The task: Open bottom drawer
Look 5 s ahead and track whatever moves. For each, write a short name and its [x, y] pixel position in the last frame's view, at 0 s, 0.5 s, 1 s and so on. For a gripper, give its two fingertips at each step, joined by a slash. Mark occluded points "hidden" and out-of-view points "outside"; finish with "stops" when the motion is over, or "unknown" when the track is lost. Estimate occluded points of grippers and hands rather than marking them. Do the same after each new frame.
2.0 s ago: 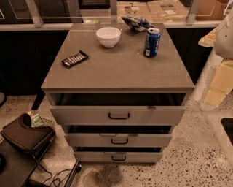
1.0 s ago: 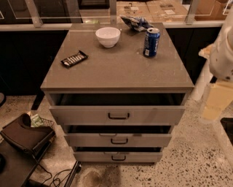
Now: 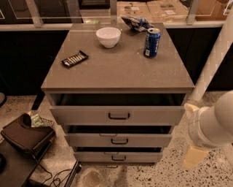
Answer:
white robot gripper with yellow fingers: [185, 105]/[186, 167] [177, 118]/[177, 177] [176, 121]/[175, 179] [172, 133]/[173, 182] [167, 145]/[170, 185] [164, 154]/[168, 186] [163, 154]/[166, 186] [156, 152]/[160, 186] [147, 152]/[152, 186] [143, 155]/[147, 186] [137, 158]/[141, 186]

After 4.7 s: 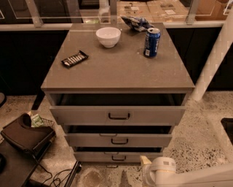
white robot gripper with yellow fingers: [141, 156]/[145, 186] [135, 159]/[139, 186] [128, 161]/[134, 186] [124, 161]/[130, 186] [121, 161]/[127, 186] [118, 160]/[125, 186] [117, 159]/[125, 186] [117, 158]/[125, 186] [116, 157]/[124, 186] [116, 158]/[124, 186] [116, 158]/[121, 174]

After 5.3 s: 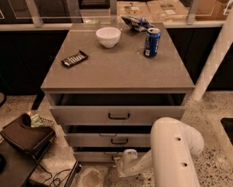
gray drawer with black handle: [118, 155] [118, 158] [118, 159] [118, 159] [118, 159] [118, 159] [118, 160] stops
white robot gripper with yellow fingers: [116, 158]/[119, 164] [117, 163]/[119, 167] [118, 165]/[119, 168] [118, 165]/[119, 168] [118, 165]/[119, 168] [118, 165]/[119, 168] [118, 166]/[120, 169] [119, 167]/[120, 171] [119, 168]/[120, 172] [120, 169]/[121, 173] [120, 171]/[121, 174]

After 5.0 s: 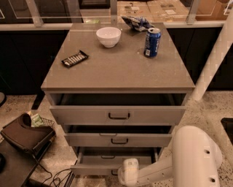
white robot gripper with yellow fingers: [120, 171]/[121, 174] [120, 173]/[121, 176] [120, 175]/[121, 178] [120, 176]/[122, 179] [120, 176]/[121, 180] [120, 177]/[121, 180] [121, 176]/[122, 180] [123, 173]/[124, 176] [126, 169]/[127, 172] [126, 167]/[127, 170] [126, 166]/[127, 169]

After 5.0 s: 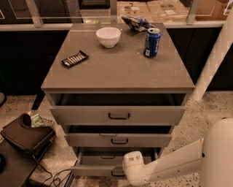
gray drawer with black handle: [118, 162] [118, 162] [118, 162] [118, 162] [118, 162] [118, 163] [118, 165] [119, 166] [118, 167] [118, 169] [118, 169]
white robot gripper with yellow fingers: [126, 166]/[127, 169] [130, 163]/[132, 166] [136, 161]/[137, 165] [138, 162]/[139, 165] [139, 163]/[140, 166] [138, 165]/[139, 168] [139, 169]/[140, 172] [140, 171]/[141, 174] [140, 172]/[141, 175] [139, 175]/[141, 178] [141, 172]/[143, 175]

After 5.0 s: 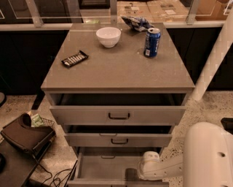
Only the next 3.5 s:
gray drawer with black handle: [118, 169] [118, 169] [118, 169] [118, 170] [118, 171] [118, 171] [118, 172] [118, 175]
white robot gripper with yellow fingers: [141, 172]/[143, 175] [139, 170]/[141, 173] [137, 171]/[139, 174] [137, 174]/[139, 177] [137, 177]/[139, 180] [138, 180]/[140, 183] [139, 182]/[141, 185] [139, 186]/[141, 186]

